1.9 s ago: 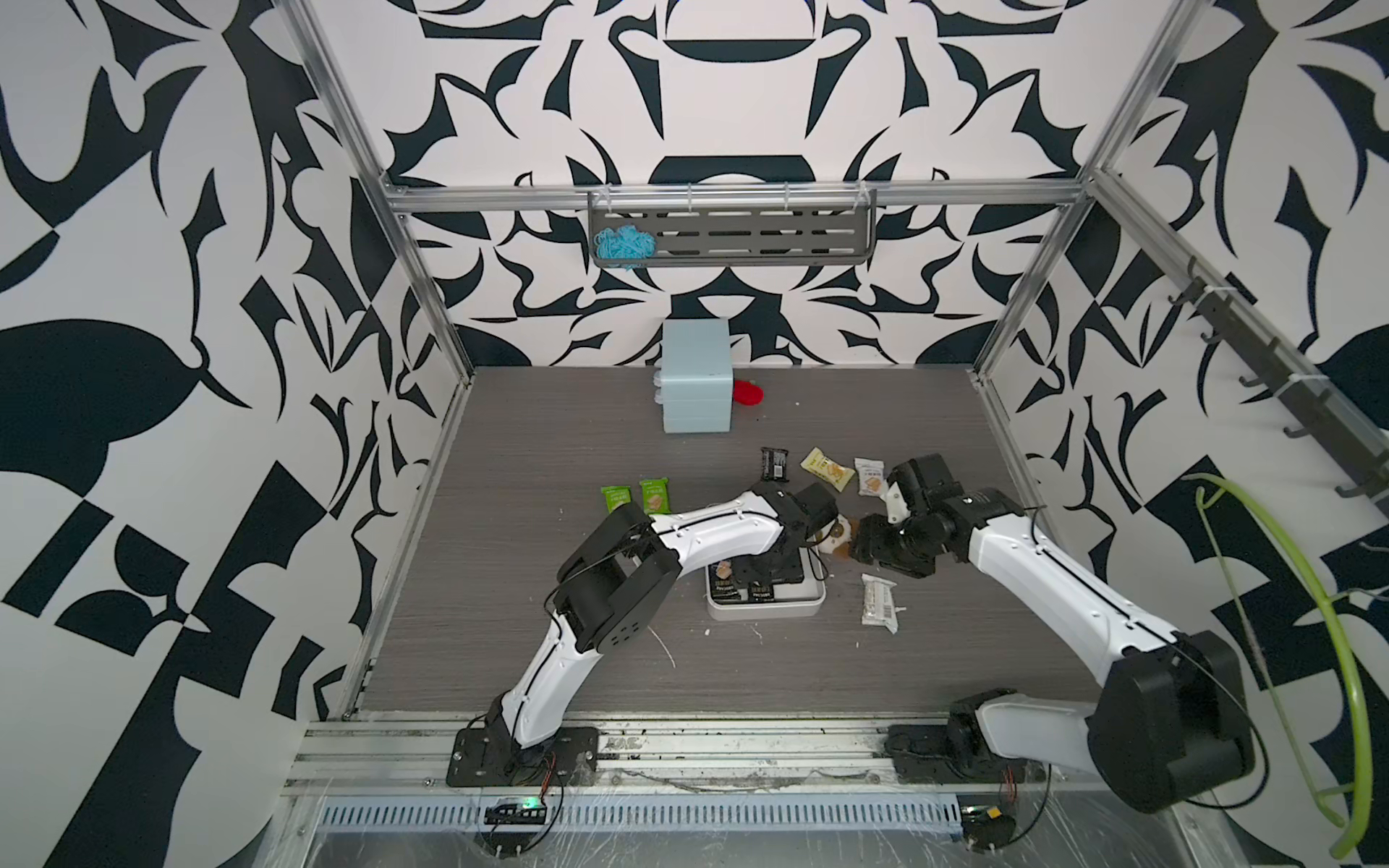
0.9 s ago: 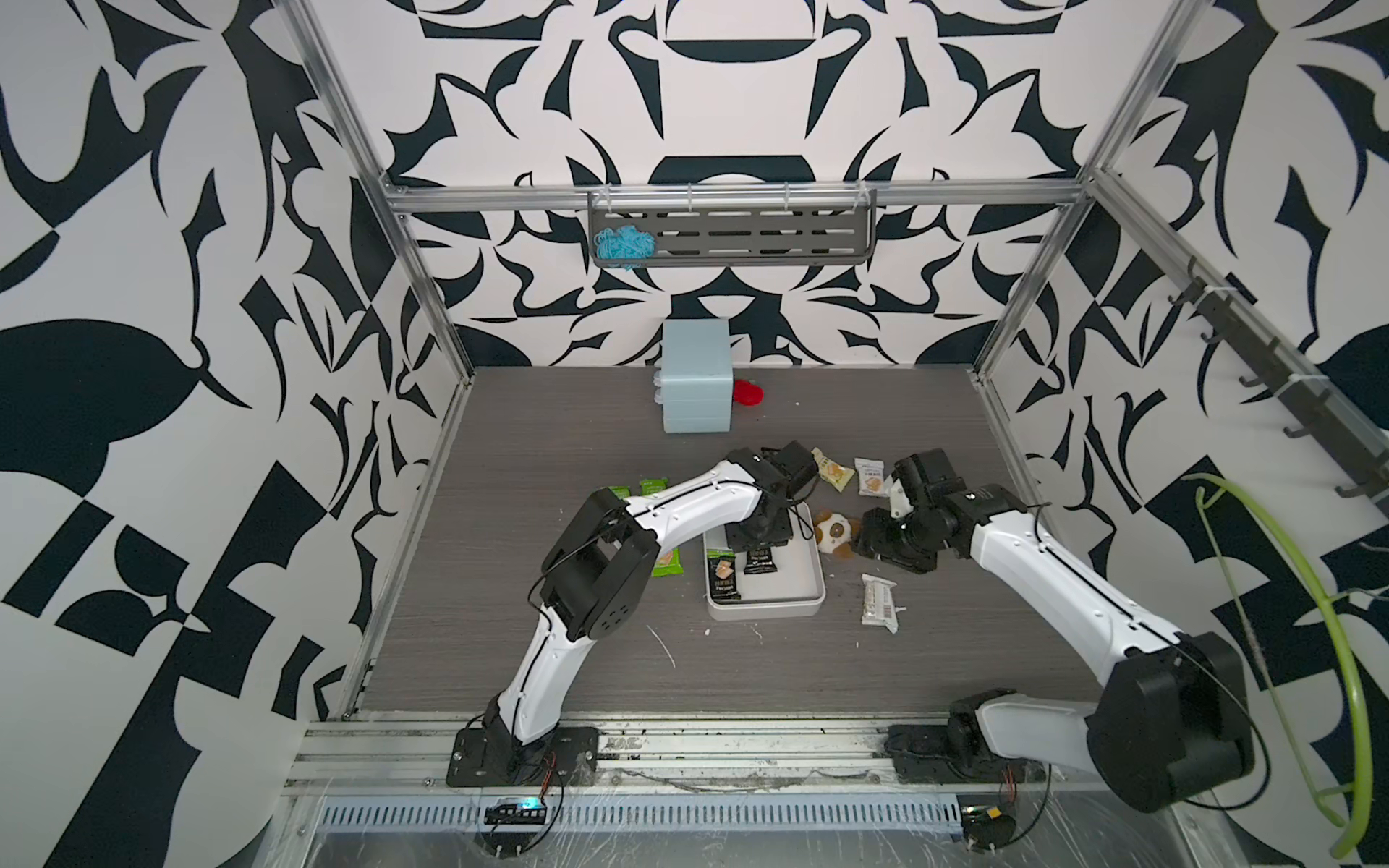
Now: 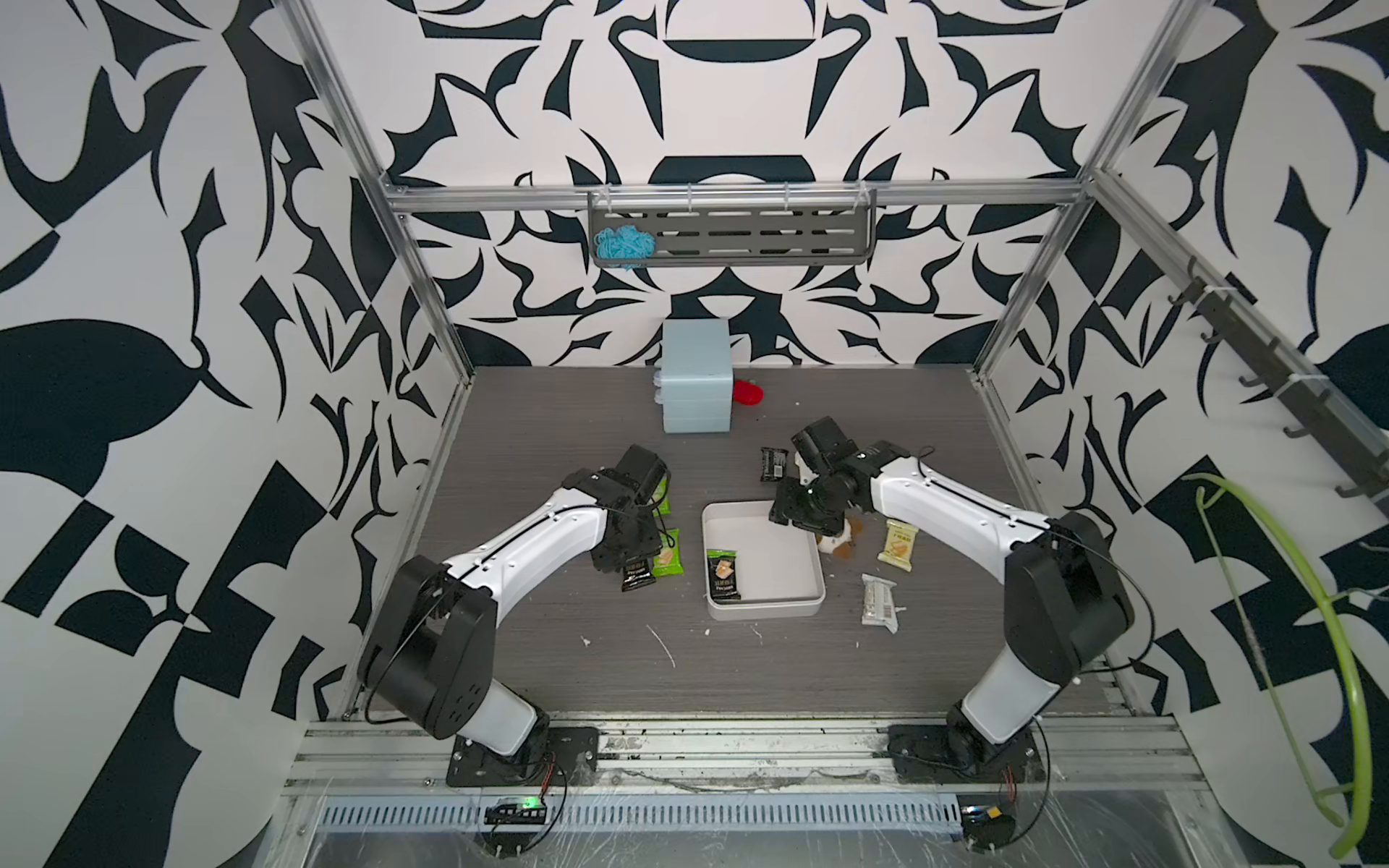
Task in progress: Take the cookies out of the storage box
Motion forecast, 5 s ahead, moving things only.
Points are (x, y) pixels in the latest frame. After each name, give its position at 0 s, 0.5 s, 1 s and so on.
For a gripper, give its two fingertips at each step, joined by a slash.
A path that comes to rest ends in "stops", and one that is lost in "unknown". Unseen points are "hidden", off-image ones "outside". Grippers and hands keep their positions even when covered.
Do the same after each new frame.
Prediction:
robot's left gripper: (623, 560)/(649, 551) (620, 572)/(646, 565) (617, 568)/(652, 558) (690, 549)/(729, 541) (725, 579)/(764, 575) (722, 584)/(761, 579) (733, 580)/(771, 576) (730, 575)/(768, 571) (726, 571)/(764, 563) (717, 566)/(754, 556) (710, 576)/(746, 567)
robot's right gripper: (770, 518)/(797, 525) (767, 522)/(795, 528) (784, 529)/(813, 535) (803, 548)/(833, 552) (843, 548)/(871, 557) stops

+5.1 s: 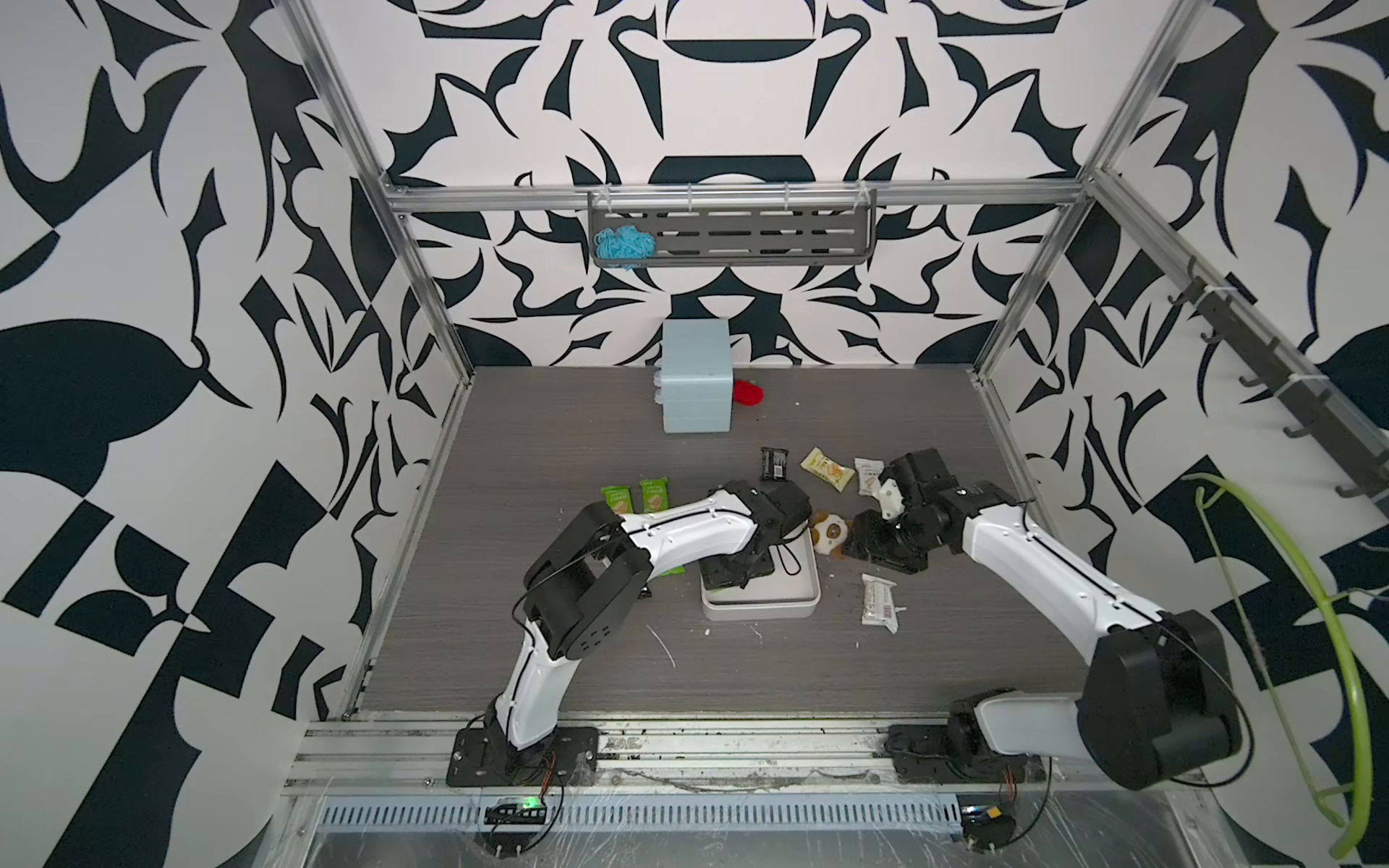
black cookie packet: (723, 571) (725, 567) (734, 556) (718, 529) (622, 541) (594, 555) (599, 553) (599, 553) hidden hidden hidden
robot's left gripper: (711, 577)/(747, 568) (721, 573)/(743, 567) (734, 561)/(757, 555) (717, 535)/(742, 528) (615, 547)/(639, 536) (597, 562)/(620, 551) (592, 562)/(624, 547) (649, 547)/(684, 531) (721, 561)/(757, 549) (719, 567)/(755, 558) (710, 570)/(747, 563)
robot's right gripper: (843, 550)/(871, 559) (843, 550)/(871, 559) (843, 550)/(871, 559) (824, 538)/(852, 547) (779, 519)/(806, 526) (777, 518)/(805, 525) (783, 515)/(812, 522) (797, 526)/(826, 532) (816, 540)/(848, 546) (833, 539)/(864, 547) (833, 541)/(864, 549)

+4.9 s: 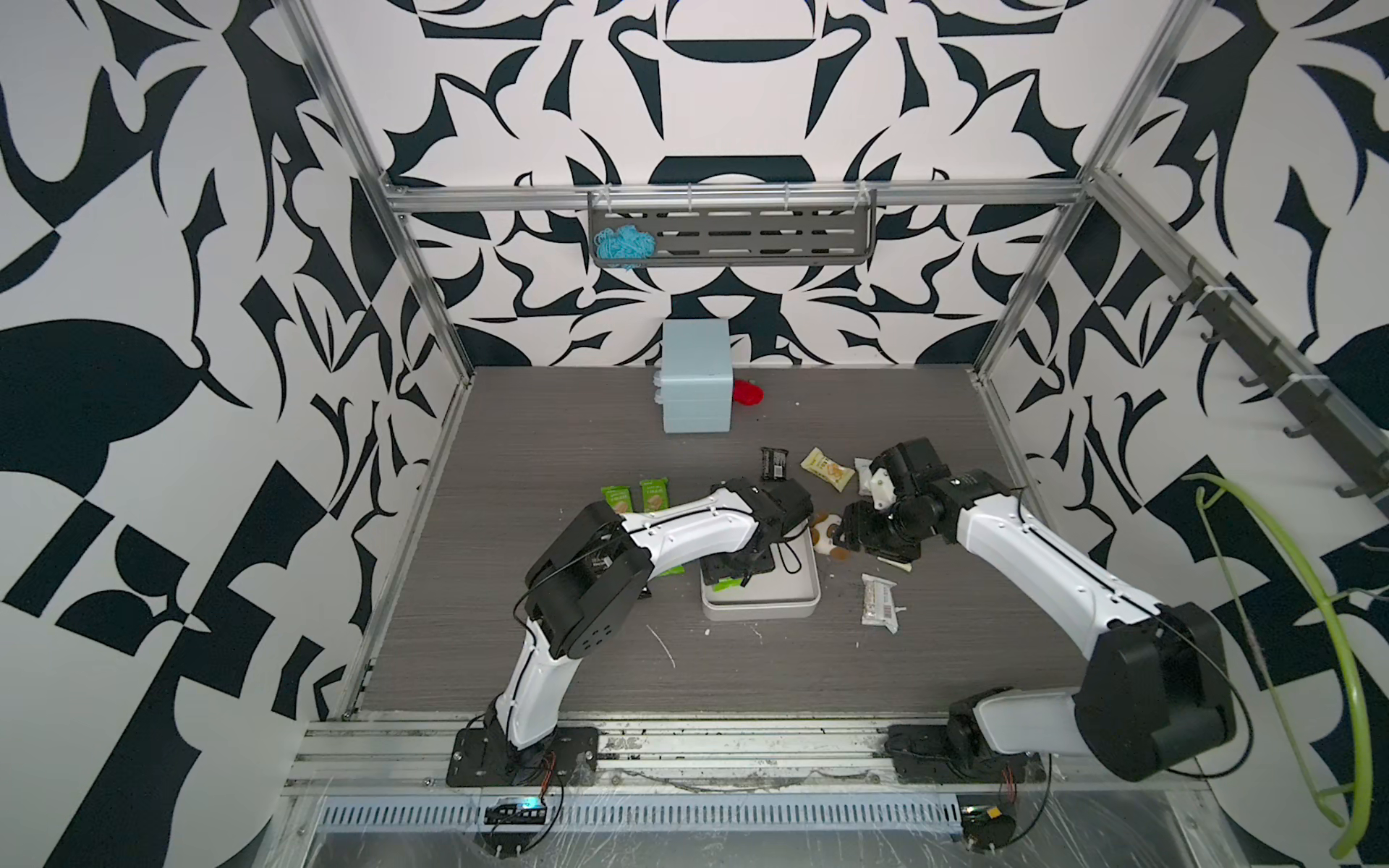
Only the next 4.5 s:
green cookie packet: (723, 564) (727, 569) (734, 567) (739, 552) (703, 501) (609, 483) (589, 497) stops
robot's left gripper: (710, 571)/(747, 564) (713, 565)/(749, 558) (723, 560)/(749, 556) (731, 557)/(754, 553) (690, 493)/(713, 484) (585, 472)/(606, 459) (573, 498)/(593, 486) (568, 504)/(598, 487) (518, 488)/(555, 474) (511, 513)/(561, 501)
robot's right gripper: (834, 541)/(864, 549) (834, 542)/(865, 550) (836, 541)/(866, 549) (835, 537)/(864, 547) (816, 526)/(844, 537) (812, 497)/(839, 508) (824, 479)/(852, 490) (892, 474)/(928, 483) (913, 515)/(951, 521) (897, 504)/(952, 511)

